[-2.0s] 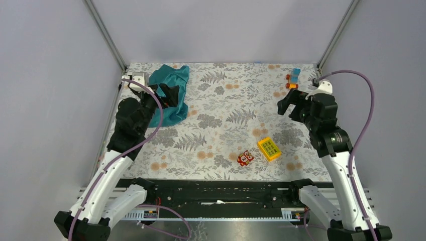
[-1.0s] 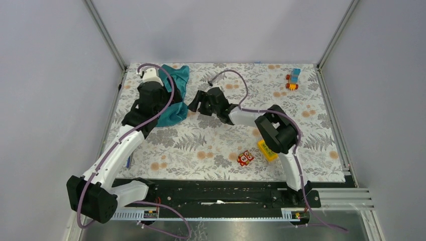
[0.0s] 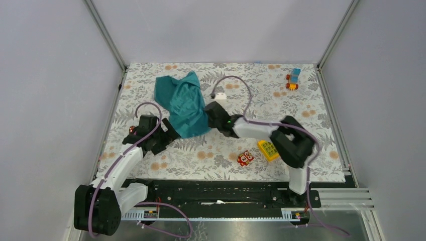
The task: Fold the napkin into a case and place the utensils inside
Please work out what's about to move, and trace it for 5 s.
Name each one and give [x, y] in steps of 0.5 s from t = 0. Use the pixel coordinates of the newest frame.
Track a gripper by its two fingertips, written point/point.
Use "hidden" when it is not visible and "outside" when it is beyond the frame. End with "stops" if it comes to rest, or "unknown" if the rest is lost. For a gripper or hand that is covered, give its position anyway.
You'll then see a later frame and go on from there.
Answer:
teal cloth napkin: [182, 104] [197, 110] [197, 111] [197, 111] [195, 108] [187, 108] [181, 112] [182, 111] [185, 109] [185, 106] [184, 105]
robot's left gripper: [166, 147]/[180, 136] [176, 153]/[190, 144] [188, 157]/[199, 144] [198, 153]/[203, 146] [191, 142]/[191, 142] [166, 108]/[166, 108] [172, 87]/[172, 87] [173, 77]/[173, 77] [172, 66]/[172, 66] stops
robot's right gripper: [211, 119]/[211, 119] [216, 110]/[216, 110] [216, 110]/[216, 110] [218, 109]/[218, 109] [213, 112]/[213, 112] [195, 131]/[203, 130] [196, 136]/[206, 138] [188, 144]/[195, 146] [197, 147]/[206, 138] [192, 153]/[203, 144] [197, 143]/[201, 140]

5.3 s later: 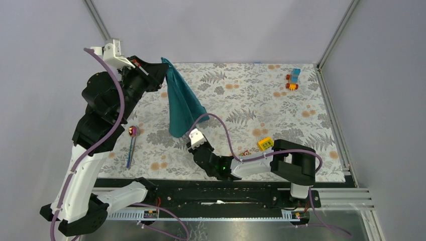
teal cloth napkin: [184, 104] [192, 80] [197, 60] [192, 67] [204, 112] [208, 133] [209, 136] [205, 131] [199, 124] stops
robot's left gripper: [167, 63]/[167, 63] [158, 55]/[158, 55] [146, 9]/[146, 9] [143, 75]/[143, 75] [147, 148]/[147, 148] [140, 135]/[149, 119] [191, 108]/[200, 99] [186, 95]/[192, 84] [179, 88]/[182, 77] [178, 89]/[183, 77] [174, 83]/[180, 70]
robot's right gripper: [194, 141]/[199, 137] [206, 119]/[206, 119] [258, 27]/[258, 27] [238, 90]/[238, 90] [225, 155]/[226, 154] [220, 143]/[234, 136] [250, 110]/[265, 115] [251, 106]/[265, 111] [245, 95]/[253, 99] [243, 93]/[249, 94] [243, 98]/[247, 98]

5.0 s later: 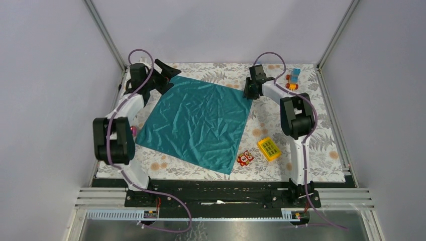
teal cloth napkin: [197, 124] [199, 115] [200, 113] [200, 113] [200, 113] [199, 111] stops
robot's left gripper: [173, 84]/[180, 71] [164, 106]/[176, 97] [169, 118]/[179, 106] [176, 95]/[180, 82] [177, 87]/[181, 75] [164, 89]/[168, 76] [161, 87]/[167, 75] [161, 87]/[170, 75] [163, 109]/[176, 102] [170, 112]/[182, 107] [172, 112]/[184, 108]
robot's right gripper: [243, 97]/[247, 98] [242, 84]/[246, 85] [235, 76]/[243, 75] [229, 79]/[242, 80] [232, 89]/[245, 90] [227, 82]/[239, 83] [226, 78]/[239, 79] [234, 84]/[250, 87] [245, 122]/[258, 128] [244, 139]/[249, 142] [243, 143]/[249, 146]

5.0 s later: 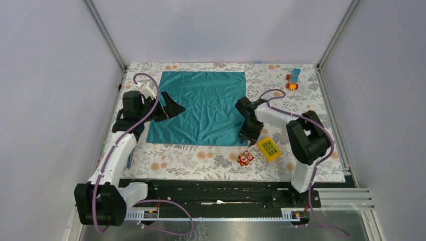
robot's left gripper: [172, 112]/[184, 108] [172, 113]/[184, 108] [172, 113]/[184, 109] [165, 116]/[179, 109] [152, 142]/[167, 130] [151, 148]/[159, 141] [151, 149]/[158, 143] [152, 150]/[158, 144] [155, 147]/[158, 144] [155, 145]/[155, 145] [143, 88]/[143, 88]
robot's right gripper: [243, 143]/[249, 146] [241, 142]/[247, 145] [244, 144]/[245, 145] [246, 143]/[246, 143] [249, 138]/[249, 138] [249, 139]/[249, 139] [249, 139]/[249, 139] [249, 139]/[249, 139] [249, 140]/[249, 140] [250, 138]/[250, 138] [245, 107]/[245, 107]

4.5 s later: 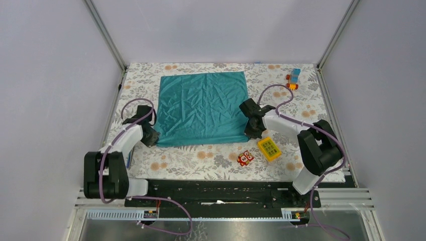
teal cloth napkin: [203, 110] [195, 103] [185, 114] [186, 119] [198, 116] [198, 114] [198, 117] [198, 119] stops
robot's left gripper: [154, 143]/[154, 143] [140, 83]/[140, 83] [86, 73]/[86, 73] [141, 73]/[141, 73] [152, 78]/[152, 78] [156, 89]/[156, 89] [157, 115]/[157, 115] [153, 132]/[153, 132] [151, 137]/[151, 137] stops
robot's right gripper: [250, 138]/[250, 138] [245, 103]/[245, 103] [261, 80]/[261, 80] [237, 82]/[237, 82] [235, 76]/[235, 76] [235, 83]/[235, 83] [241, 104]/[241, 104] [244, 125]/[244, 125] [243, 127]/[243, 127] [242, 132]/[242, 132] [242, 133]/[242, 133]

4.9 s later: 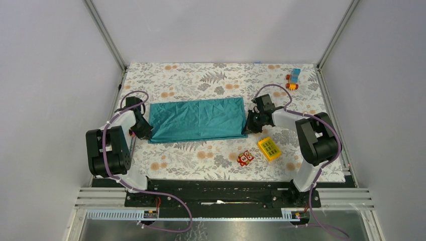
robot's left gripper: [149, 138]/[149, 138] [149, 139]/[149, 139] [148, 141]/[149, 141] [145, 143]/[150, 139] [141, 139]/[153, 129] [148, 141]/[161, 130] [148, 128]/[162, 116] [159, 107]/[168, 95] [157, 109]/[165, 97] [157, 101]/[165, 88] [153, 104]/[161, 92]
robot's right gripper: [242, 133]/[242, 133] [242, 133]/[242, 133] [242, 133]/[242, 133] [242, 133]/[243, 134] [242, 128]/[251, 130] [233, 128]/[242, 131] [229, 118]/[241, 121] [219, 96]/[229, 102] [225, 96]/[235, 103] [223, 91]/[233, 97] [229, 91]/[239, 98]

